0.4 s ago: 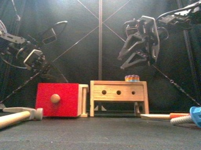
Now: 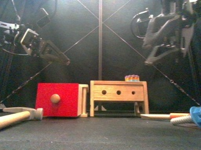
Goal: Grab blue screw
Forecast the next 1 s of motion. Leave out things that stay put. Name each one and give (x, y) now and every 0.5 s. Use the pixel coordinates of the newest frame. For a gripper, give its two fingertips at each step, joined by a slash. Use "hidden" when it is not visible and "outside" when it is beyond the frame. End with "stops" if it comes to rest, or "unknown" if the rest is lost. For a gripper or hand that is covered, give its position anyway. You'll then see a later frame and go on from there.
right gripper: (144, 47)/(146, 64) (197, 88)/(197, 98) (197, 110)/(189, 108)

